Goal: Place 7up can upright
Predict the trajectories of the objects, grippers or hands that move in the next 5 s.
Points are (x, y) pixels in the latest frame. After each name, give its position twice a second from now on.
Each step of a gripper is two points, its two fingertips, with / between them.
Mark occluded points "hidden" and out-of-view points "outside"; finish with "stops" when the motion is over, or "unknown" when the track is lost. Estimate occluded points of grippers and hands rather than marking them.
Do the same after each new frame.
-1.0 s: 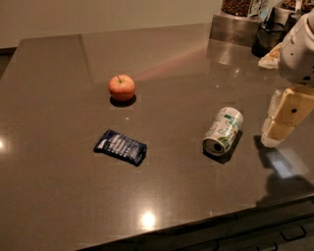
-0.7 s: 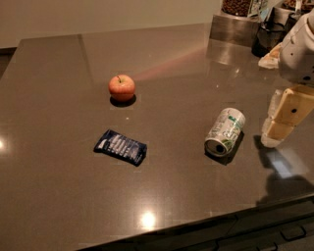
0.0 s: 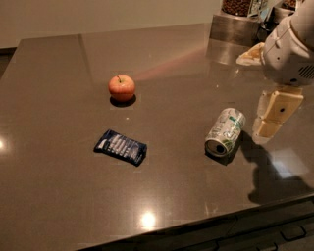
white and green 7up can: (225, 132) (225, 132) (225, 132) (224, 132) (225, 132) (225, 132) (220, 130) (221, 122) (221, 108) (215, 104) (209, 101)
robot gripper: (237, 61)/(258, 141) (214, 68)/(255, 140) (191, 83)/(254, 142) (183, 101)/(253, 149) (181, 116)/(254, 156) (183, 122)/(249, 158) (196, 134)/(229, 152) (197, 123)/(224, 143) (196, 101)/(214, 125) (197, 90)/(204, 116) (199, 80)/(194, 107)

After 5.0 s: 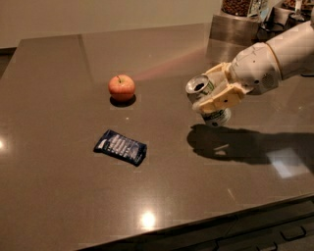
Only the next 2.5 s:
white and green 7up can: (209, 101) (205, 101) (204, 101) (204, 103) (202, 106) (201, 109)
robot gripper: (199, 80)/(194, 107) (201, 78)/(190, 103) (204, 80)/(191, 100) (205, 83)/(191, 100) (204, 86)/(189, 104) (203, 89)/(188, 107)

